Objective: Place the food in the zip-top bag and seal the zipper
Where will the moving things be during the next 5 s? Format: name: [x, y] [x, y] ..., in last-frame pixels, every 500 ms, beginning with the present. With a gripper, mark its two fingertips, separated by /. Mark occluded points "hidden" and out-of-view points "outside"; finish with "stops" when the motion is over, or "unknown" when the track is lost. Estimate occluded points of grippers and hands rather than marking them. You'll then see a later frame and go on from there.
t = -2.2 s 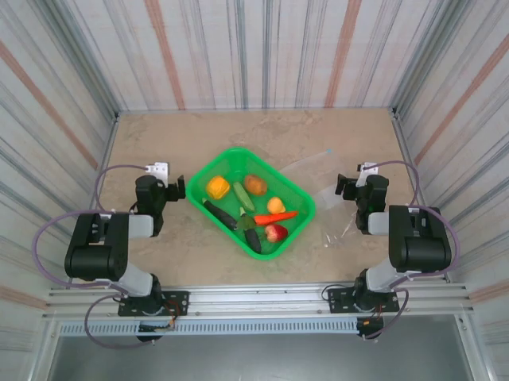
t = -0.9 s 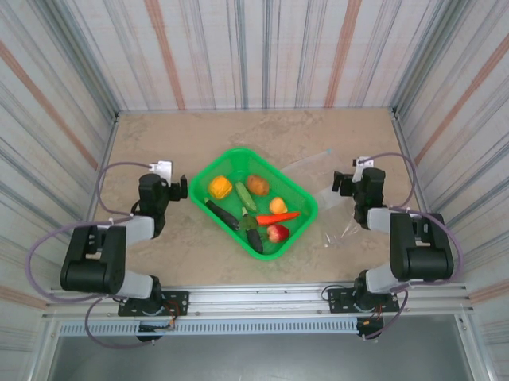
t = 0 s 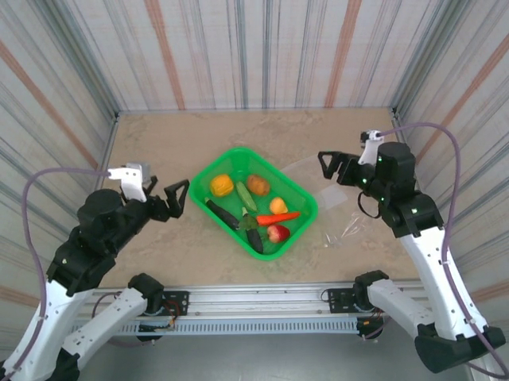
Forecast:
green plastic basket: [253, 203] [253, 203] [242, 194] [232, 176] [225, 153] [226, 147] stops
clear zip-top bag: [330, 197] [330, 197] [330, 197] [330, 197] [330, 197] [323, 198] [305, 212] [288, 223] [289, 226] stops
yellow bell pepper: [221, 186] [221, 186] [214, 183] [204, 173] [196, 162] [200, 160] stops
small round orange fruit: [278, 206] [278, 206] [271, 197] [260, 173] [247, 143] [245, 137] stops
brown potato: [258, 185] [258, 185] [249, 178] [235, 163] [220, 144] [218, 139] stops
light green cucumber: [246, 196] [246, 196] [238, 190] hidden hidden [220, 155] stops
orange-red carrot: [276, 217] [276, 217] [269, 210] [261, 187] [254, 157] [254, 149] stops
red apple: [278, 233] [278, 233] [271, 224] [266, 199] [262, 166] [262, 157] stops
short dark eggplant: [254, 240] [254, 240] [251, 231] hidden hidden [254, 166] stops
leafy green vegetable: [247, 221] [247, 221] [241, 214] hidden hidden [236, 164] stops
robot's left gripper: [158, 178]/[188, 181] [194, 236]/[216, 231] [209, 240]/[230, 232] [227, 221]/[247, 213] [245, 185]/[263, 176] [230, 175]/[249, 170] [217, 183]/[238, 180] [204, 180]/[224, 175] [214, 200]/[233, 195] [237, 205]/[252, 199] [238, 200]/[253, 194]
robot's right gripper: [320, 155]/[346, 159] [295, 226]/[319, 229] [275, 226]/[299, 232] [256, 176]/[279, 182] [291, 167]/[315, 173] [289, 198]/[306, 196] [279, 215]/[279, 214] [265, 236]/[265, 236] [270, 246]/[265, 228] [283, 195]/[284, 194] [320, 228]/[320, 228]

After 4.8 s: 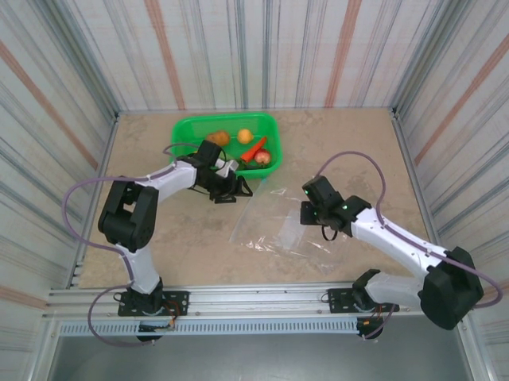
clear zip-top bag: [292, 228] [292, 228] [292, 228] [293, 230] [293, 230] [295, 230] [301, 230] [311, 230] [317, 230] [312, 224] [301, 210]
small round orange fruit: [245, 137] [245, 137] [247, 137] [257, 146] [257, 146] [257, 146] [257, 146] [256, 145] [254, 137] [253, 133] [253, 133]
long dark eggplant: hidden hidden hidden hidden [215, 175] [215, 175] [215, 175] [215, 173] [216, 167] stops
robot's left gripper: [236, 201]/[251, 195] [243, 199]/[256, 193] [242, 201]/[256, 196] [232, 197]/[248, 194] [224, 217]/[238, 212] [238, 227]/[249, 222] [249, 218]/[258, 214] [264, 217]/[268, 215] [271, 222]/[275, 219] [272, 217]/[272, 217] [261, 202]/[261, 202]
robot's right gripper: [308, 212]/[309, 212] [315, 225]/[315, 225] [313, 221]/[313, 221] [314, 220]/[314, 220] [312, 219]/[312, 219] [311, 219]/[311, 219] [310, 218]/[310, 218] [308, 219]/[308, 219] [307, 222]/[307, 222] [308, 216]/[309, 216] [282, 177]/[298, 181]

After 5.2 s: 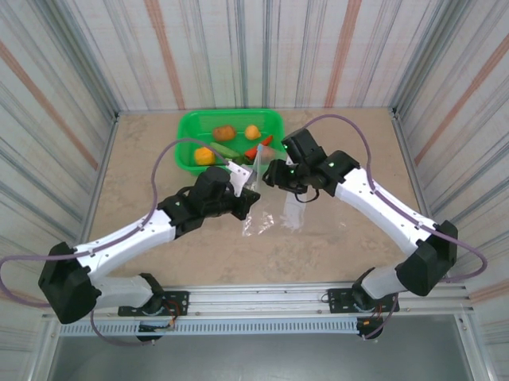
green plastic basket: [230, 142] [230, 142] [230, 142] [230, 142] [230, 142] [230, 142] [230, 142] [230, 142] [230, 142] [230, 142] [243, 148]
clear zip-top bag: [296, 203] [285, 200] [280, 202] [292, 211] [294, 211] [287, 208] [255, 194] [223, 180] [206, 185] [200, 202] [173, 202]
yellow bell pepper: [204, 156] [204, 156] [204, 156] [204, 156] [204, 156] [204, 156] [204, 156] [204, 156] [204, 156] [204, 156] [214, 160]
small round orange fruit: [253, 133] [253, 133] [253, 133] [253, 133] [253, 133] [253, 133] [253, 133] [253, 133] [253, 133] [253, 133] [264, 138]
brown potato: [224, 133] [224, 133] [224, 133] [224, 133] [224, 133] [224, 133] [224, 133] [224, 133] [224, 133] [224, 133] [235, 139]
light green cucumber: [225, 151] [225, 151] [225, 151] [225, 151] [225, 151] [225, 151] [225, 151] [225, 151] [225, 151] [225, 151] [236, 155]
orange-red carrot: [258, 148] [258, 148] [258, 148] [258, 148] [258, 148] [258, 148] [258, 148] [258, 148] [258, 148] [258, 148] [270, 153]
red apple: [266, 155] [266, 155] hidden [266, 155] [266, 155] [266, 155] [266, 155] [266, 155] [266, 155] [266, 155] [279, 161]
long dark eggplant: [216, 164] [216, 164] [216, 164] [216, 164] [216, 164] [216, 164] [216, 164] [216, 164] [216, 164] [216, 164] [227, 170]
short dark eggplant: [254, 162] [254, 162] [254, 162] [254, 162] [254, 162] [254, 162] [254, 162] [254, 162] [254, 162] [254, 162] [270, 169]
leafy green vegetable: [239, 160] [239, 160] [239, 160] [239, 160] [239, 160] [239, 160] [239, 160] [239, 160] [239, 160] [239, 160] [251, 166]
robot's left gripper: [258, 197]/[258, 197] [254, 194]/[254, 195] [253, 197]/[253, 197] [243, 197]/[255, 206] [230, 192]/[241, 193] [246, 202]/[251, 201] [251, 203]/[252, 203] [208, 178]/[209, 178] [198, 189]/[199, 189] [234, 191]/[234, 191] [205, 187]/[205, 187]
robot's right gripper: [265, 178]/[281, 183] [247, 184]/[265, 188] [250, 184]/[257, 185] [264, 183]/[264, 183] [265, 183]/[265, 183] [264, 182]/[265, 182] [265, 182]/[265, 182] [254, 163]/[273, 164] [273, 153]/[281, 154] [267, 149]/[267, 149] [291, 164]/[292, 164]

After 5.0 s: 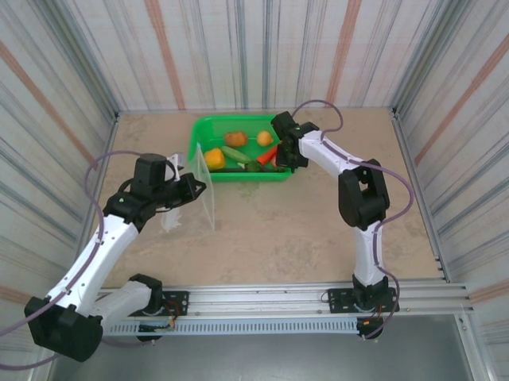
green plastic basket: [243, 148] [272, 156] [272, 157] [277, 170] [285, 181] [305, 185] stops
clear zip-top bag: [173, 202] [169, 206] [169, 206] [169, 207] [171, 208] [177, 207] [179, 206] [180, 206] [183, 203] [191, 200] [197, 201]
yellow bell pepper: [214, 160] [247, 172] [243, 173] [244, 184] [249, 194] [267, 205] [266, 202] [267, 200] [274, 177] [251, 169] [244, 176]
small round orange fruit: [264, 138] [289, 144] hidden hidden [304, 171] [317, 173] hidden hidden hidden hidden hidden
brown potato: [235, 139] [259, 147] [260, 148] [267, 159] [275, 169] [291, 175] hidden hidden hidden hidden hidden
light green cucumber: [236, 155] [262, 164] [262, 164] [267, 175] [275, 185] [291, 191] [291, 191] [291, 191] [291, 191] [291, 191] hidden
orange-red carrot: [270, 153] [297, 160] hidden hidden [310, 185] [327, 188] [327, 188] [327, 188] [327, 188] hidden hidden
red apple: [279, 161] [308, 167] hidden hidden [316, 194] hidden hidden hidden hidden hidden hidden
long dark eggplant: [227, 170] [259, 181] [258, 183] [260, 195] [267, 206] [293, 213] stops
short dark eggplant: [270, 169] [300, 175] [302, 180] [304, 196] [311, 209] [334, 211] [334, 211] [334, 211] [334, 211] [334, 211] hidden
leafy green vegetable: [251, 166] [282, 175] [282, 176] [284, 189] [291, 201] [313, 206] [313, 206] [313, 206] [313, 206] [313, 206] hidden
robot's left gripper: [205, 187]/[205, 187] [203, 192]/[203, 192] [203, 191]/[203, 191] [205, 193]/[205, 193] [205, 194]/[205, 194] [214, 193]/[214, 193] [216, 193]/[217, 193] [216, 194]/[216, 194] [217, 193]/[217, 193] [225, 184]/[225, 184] [229, 188]/[230, 188]
robot's right gripper: [291, 163]/[291, 163] [299, 161]/[305, 161] [281, 181]/[286, 181] [305, 208]/[312, 208] [333, 204]/[337, 205] [311, 183]/[331, 186] [261, 198]/[288, 196] [259, 202]/[278, 202] [266, 183]/[282, 183] [243, 177]/[257, 173] [220, 172]/[232, 173]

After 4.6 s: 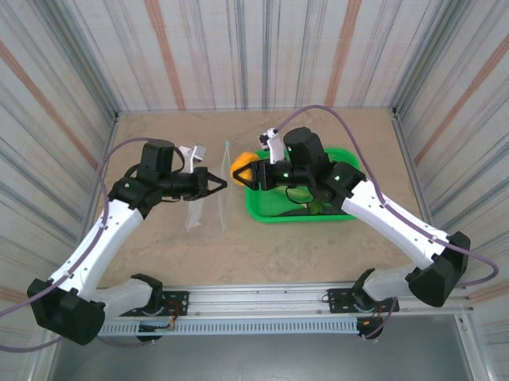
clear zip-top bag: [192, 200] [198, 202] [204, 204] [201, 198] stops
yellow bell pepper: [245, 168] [243, 177] [241, 186] [233, 199] [192, 210] [183, 212] stops
small round orange fruit: hidden hidden [318, 172] [318, 172] hidden hidden hidden [318, 172] [317, 172] [298, 168] [279, 164]
robot's right gripper: [236, 175]/[249, 172] [220, 173]/[232, 175] [230, 185]/[244, 186] [223, 202]/[246, 194] [226, 192]/[252, 183] [264, 170]/[287, 168] [280, 194]/[304, 190] [299, 171]/[323, 172] [307, 173]/[325, 173] [310, 173]/[323, 173] [296, 160]/[311, 159]

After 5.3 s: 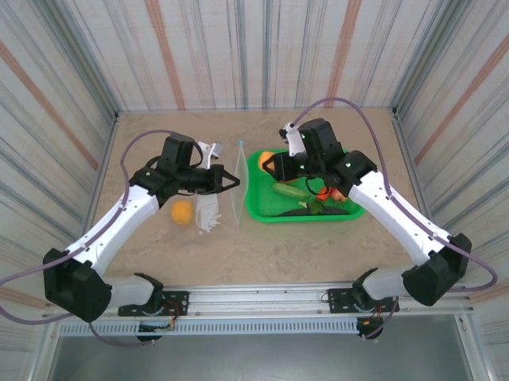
clear zip-top bag: [205, 196] [206, 197] [206, 196] [207, 194] [208, 191] stops
yellow bell pepper: [182, 212] [182, 212] [182, 212] [186, 210] [190, 209] stops
small round orange fruit: [268, 161] [238, 160] [244, 174] [229, 193] [213, 211] [200, 226] stops
brown potato: [288, 174] [288, 174] hidden hidden hidden hidden [288, 174] [288, 174] [287, 174] [287, 168] [288, 152]
robot's left gripper: [238, 183]/[238, 183] [240, 184]/[240, 184] [235, 181]/[235, 180] [234, 168]/[234, 168] [234, 167]/[234, 167] [230, 168]/[231, 168] [227, 169]/[227, 169] [224, 170]/[224, 170] stops
robot's right gripper: [265, 166]/[278, 163] [235, 164]/[244, 164] [241, 178]/[250, 178] [244, 185]/[257, 182] [233, 184]/[253, 177] [233, 178]/[250, 172] [278, 162]/[296, 166] [290, 162]/[303, 178] [288, 165]/[298, 180] [290, 168]/[296, 177] [288, 148]/[297, 153]

